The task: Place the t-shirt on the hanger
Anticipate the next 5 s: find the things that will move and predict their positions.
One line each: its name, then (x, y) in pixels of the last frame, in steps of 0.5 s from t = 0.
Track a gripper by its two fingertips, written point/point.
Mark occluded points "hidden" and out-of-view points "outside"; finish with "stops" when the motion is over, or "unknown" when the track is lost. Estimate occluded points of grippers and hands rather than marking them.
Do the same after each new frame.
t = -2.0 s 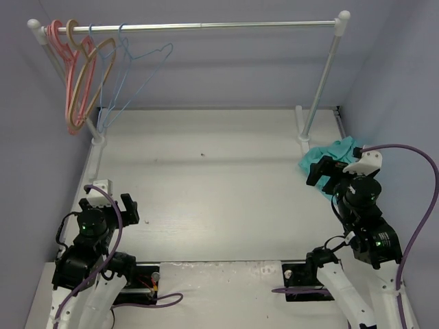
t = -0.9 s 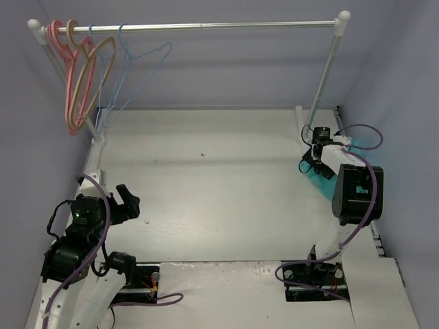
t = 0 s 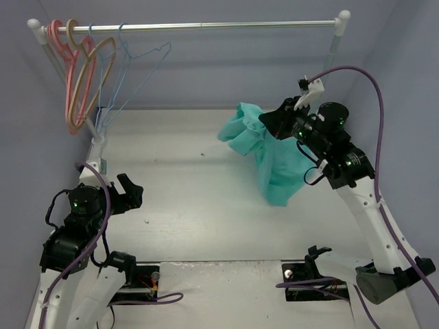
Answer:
teal t-shirt: (272, 150) (224, 192) (224, 193) (224, 193) (222, 191) (214, 182) (190, 148) (191, 176) (213, 203) (219, 198) (219, 197)
robot's left gripper: (118, 192)/(141, 187) (131, 193)/(152, 188) (154, 204)/(170, 194) (172, 206)/(181, 200) (178, 198)/(179, 197) (165, 152)/(166, 152) (115, 90)/(116, 90) (153, 131)/(154, 130) (173, 172)/(174, 171) (175, 148)/(189, 143) (149, 116)/(167, 113)
robot's right gripper: (261, 116)/(263, 115) (265, 166)/(287, 162) (242, 201)/(260, 197) (235, 228)/(253, 224) (242, 239)/(254, 237) (234, 192)/(237, 191) (260, 122)/(264, 120) (255, 163)/(258, 161) (252, 171)/(254, 169) (247, 148)/(265, 144) (254, 142)/(274, 136)

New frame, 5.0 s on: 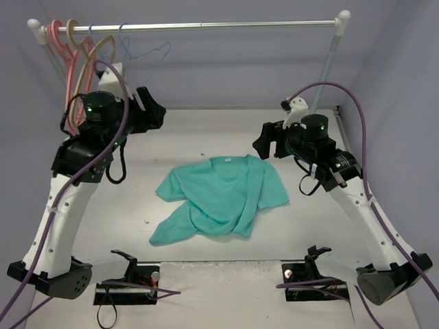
blue wire hanger: (132, 75) (132, 75) (133, 75) (135, 75) (146, 71) (147, 67) (154, 96) (202, 170) (198, 183) (198, 183) (203, 178)
robot's left gripper: (145, 112)/(163, 109) (115, 71)/(133, 71) (115, 81)/(129, 79) (128, 82)/(136, 81) (141, 82)/(143, 82) (148, 72)/(149, 72) (147, 97)/(148, 98) (197, 179)/(198, 179) (193, 188)/(194, 189) (192, 187)/(193, 188) (197, 184)/(198, 184)
robot's right gripper: (254, 144)/(274, 138) (250, 156)/(270, 149) (248, 162)/(268, 153) (246, 163)/(265, 155) (246, 163)/(265, 155) (246, 163)/(265, 155) (247, 163)/(266, 155) (255, 168)/(265, 167) (247, 159)/(253, 159) (246, 159)/(252, 160) (250, 163)/(252, 163)

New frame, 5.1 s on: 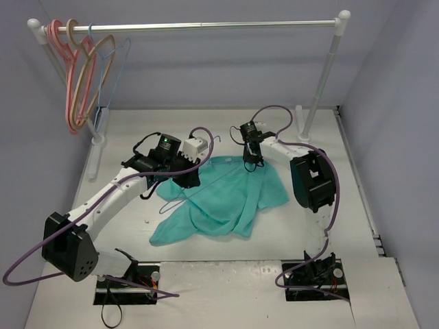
teal t-shirt: (219, 197) (219, 196) (220, 191) (224, 175) (229, 169) (233, 167) (235, 162) (236, 160) (236, 161) stops
blue wire hanger: (204, 178) (211, 172) (216, 164) (218, 145) (225, 138) (231, 137) (233, 129) (235, 126) (237, 128) (237, 129) (236, 134)
robot's left gripper: (198, 182)/(199, 183) (204, 178)/(205, 178) (210, 171)/(211, 171) (211, 144)/(211, 144) (221, 144)/(221, 144) (225, 141)/(225, 142) (228, 132)/(229, 132) (231, 131)/(231, 131) (232, 133)/(232, 133) (232, 135)/(232, 135) (231, 140)/(232, 140)
robot's right gripper: (250, 162)/(252, 162) (249, 153)/(251, 153) (246, 152)/(248, 151) (245, 114)/(247, 113) (249, 121)/(251, 120) (237, 120)/(239, 118) (235, 114)/(237, 112) (229, 117)/(232, 114) (232, 123)/(243, 111) (265, 110)/(280, 92) (262, 116)/(271, 95)

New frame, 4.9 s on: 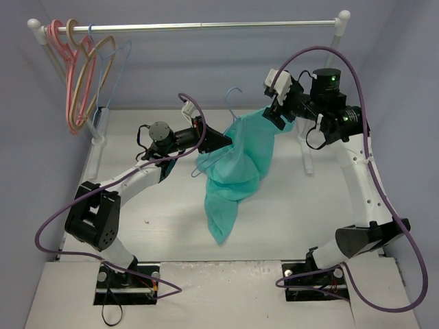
teal t-shirt: (239, 163) (238, 165) (237, 167) (235, 169) (234, 170) (236, 175) (239, 176) (240, 178) (242, 180) stops
blue wire hanger: (236, 133) (237, 136) (236, 138) (233, 136) (234, 139) (234, 141) (243, 135) (246, 139) (246, 143) (245, 149) (244, 150)
robot's left gripper: (231, 139)/(232, 140) (232, 142)/(232, 142) (232, 145)/(233, 146) (230, 142)/(230, 142) (233, 143)/(233, 143) (229, 137)/(233, 141) (189, 113)/(199, 113) (188, 127)/(198, 125) (214, 124)/(222, 124) (227, 137)/(233, 136) (250, 149)/(252, 148)
robot's right gripper: (263, 114)/(273, 93) (257, 127)/(262, 111) (250, 122)/(252, 113) (249, 123)/(250, 117) (237, 124)/(239, 119) (239, 129)/(240, 125) (254, 125)/(255, 121) (257, 129)/(258, 125) (255, 134)/(256, 131) (253, 140)/(254, 136) (252, 141)/(254, 137)

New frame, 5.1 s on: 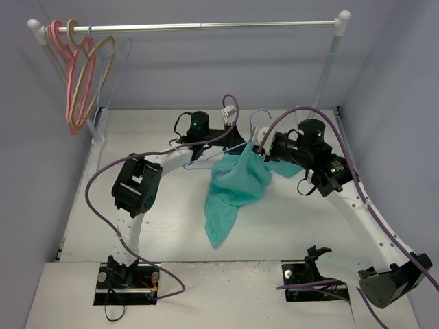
teal t-shirt: (242, 183) (241, 184) (239, 179) (236, 177) (232, 171) (229, 165) (224, 160) (222, 158) (217, 155) stops
blue wire hanger: (244, 150) (245, 149) (246, 145) (247, 142) (246, 136) (246, 130) (244, 124) (243, 116) (244, 116) (243, 114) (243, 112)
robot's left gripper: (253, 153)/(254, 152) (236, 148)/(236, 148) (206, 140)/(207, 140) (191, 137)/(192, 137) (180, 131)/(181, 131) (198, 125)/(199, 126) (203, 110)/(204, 110) (204, 110)/(205, 111) (192, 106)/(193, 106) (190, 113)/(193, 114) (203, 107)/(206, 107)
robot's right gripper: (252, 141)/(253, 137) (254, 140)/(256, 136) (257, 137)/(258, 133) (258, 137)/(260, 134) (260, 135)/(262, 132) (255, 128)/(257, 125) (251, 129)/(253, 125) (246, 116)/(249, 113) (246, 116)/(249, 112) (246, 114)/(249, 110) (243, 112)/(245, 109)

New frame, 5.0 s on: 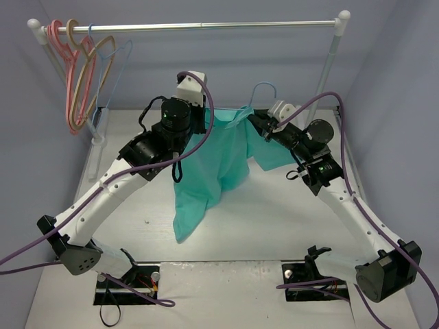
blue wire hanger: (243, 112) (239, 112) (237, 113) (237, 116) (236, 118) (236, 119) (235, 117) (235, 118) (240, 122) (242, 123) (244, 122)
robot's left gripper: (201, 109)/(204, 109) (217, 109)/(221, 110) (209, 108)/(220, 113) (208, 95)/(217, 102) (236, 104)/(242, 112) (241, 108)/(247, 114) (242, 110)/(245, 113) (245, 112)/(246, 113) (246, 114)/(247, 116) (243, 112)/(245, 115) (242, 107)/(245, 110)
robot's right gripper: (244, 112)/(246, 109) (241, 112)/(243, 109) (239, 113)/(241, 110) (238, 117)/(240, 114) (236, 119)/(238, 116) (235, 120)/(237, 117) (234, 119)/(236, 116) (235, 120)/(237, 117) (242, 123)/(244, 120) (247, 123)/(249, 119) (248, 123)/(250, 119)

